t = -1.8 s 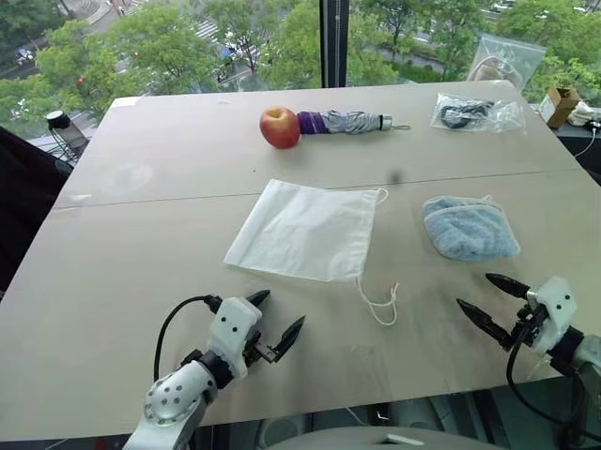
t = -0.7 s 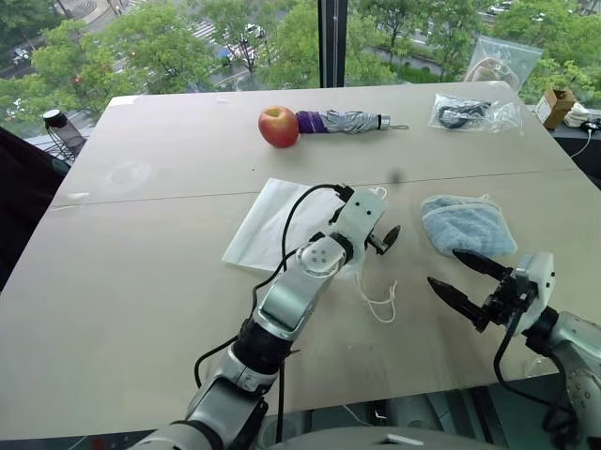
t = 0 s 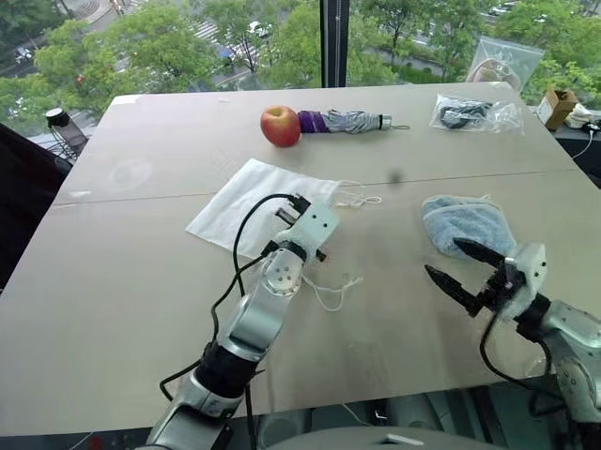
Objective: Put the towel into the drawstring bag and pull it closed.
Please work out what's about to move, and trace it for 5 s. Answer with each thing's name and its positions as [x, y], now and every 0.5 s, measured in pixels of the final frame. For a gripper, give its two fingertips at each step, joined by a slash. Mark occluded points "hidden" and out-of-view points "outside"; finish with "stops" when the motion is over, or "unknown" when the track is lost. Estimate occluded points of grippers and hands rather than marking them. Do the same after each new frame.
white drawstring bag: [266, 214] [258, 217] [244, 216] [240, 222] [231, 224] [230, 222] [232, 219] [230, 220] [226, 219] [221, 214] [216, 209]
folded blue towel: [469, 228] [465, 225] [460, 222] [451, 222] [444, 221] [442, 221] [442, 221] [442, 221] stops
left gripper: [306, 223]/[319, 232] [288, 216]/[296, 219] [276, 207]/[285, 209] [271, 212]/[286, 223] [268, 220]/[291, 240] [273, 234]/[287, 247] [268, 235]/[280, 250] [256, 228]/[278, 258] [240, 231]/[262, 255] [236, 229]/[250, 244] [232, 226]/[238, 234]
right gripper: [424, 264]/[453, 238] [451, 232]/[484, 218] [451, 227]/[466, 220] [448, 228]/[456, 222] [442, 228]/[450, 222] [440, 228]/[448, 222] [440, 228]/[448, 223] [440, 229]/[447, 223] stops

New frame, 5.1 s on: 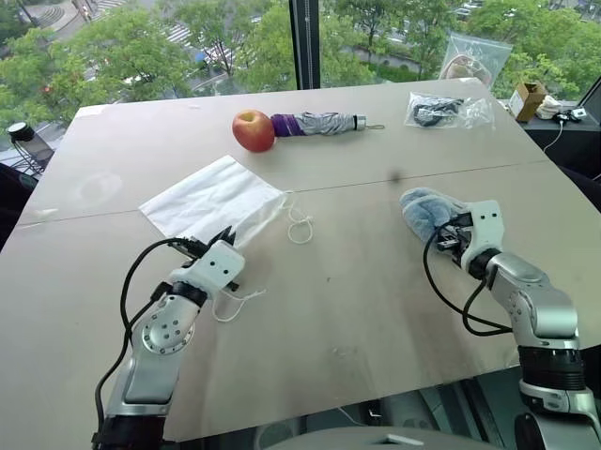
white drawstring bag: [215, 208] [229, 196] [242, 193] [252, 199] [246, 201] [258, 198] [254, 196] [250, 194] [245, 184] [264, 183] [283, 182]
folded blue towel: [437, 220] [397, 203] [341, 195] [336, 224] [310, 206] [348, 237] [328, 225] [308, 213] [292, 201] [293, 196] [295, 192]
left gripper: [231, 226]/[236, 232] [236, 205]/[244, 207] [248, 199]/[258, 200] [261, 202]/[271, 204] [272, 212]/[280, 217] [270, 202]/[281, 203] [276, 203]/[286, 205] [281, 205]/[291, 207] [299, 204]/[309, 207] [289, 184]/[299, 186] [279, 164]/[289, 165]
right gripper: [435, 228]/[442, 222] [402, 214]/[405, 208] [349, 208]/[352, 202] [344, 233]/[347, 227] [306, 218]/[312, 214] [357, 246]/[361, 238] [336, 231]/[340, 224] [316, 216]/[319, 211] [309, 209]/[314, 202] [331, 216]/[345, 202] [353, 222]/[375, 201]

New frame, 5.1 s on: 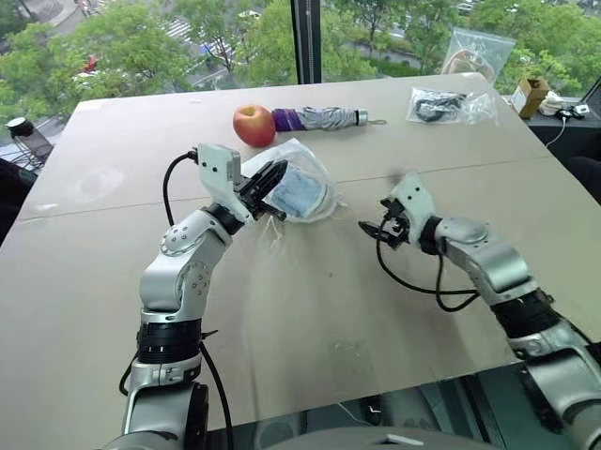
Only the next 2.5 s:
white drawstring bag: [286, 182] [286, 180] [289, 182] [298, 180] [315, 177] [347, 196]
folded blue towel: [296, 191] [297, 190] [300, 192] [309, 188] [321, 180] [355, 203]
left gripper: [277, 160]/[287, 160] [276, 160]/[286, 160] [236, 180]/[258, 188] [202, 206]/[218, 216] [129, 183]/[139, 187] [62, 199]/[69, 198]
right gripper: [358, 223]/[381, 201] [357, 193]/[365, 186] [364, 167]/[368, 162] [407, 152]/[411, 148] [480, 140]/[485, 139] [543, 156]/[549, 157]

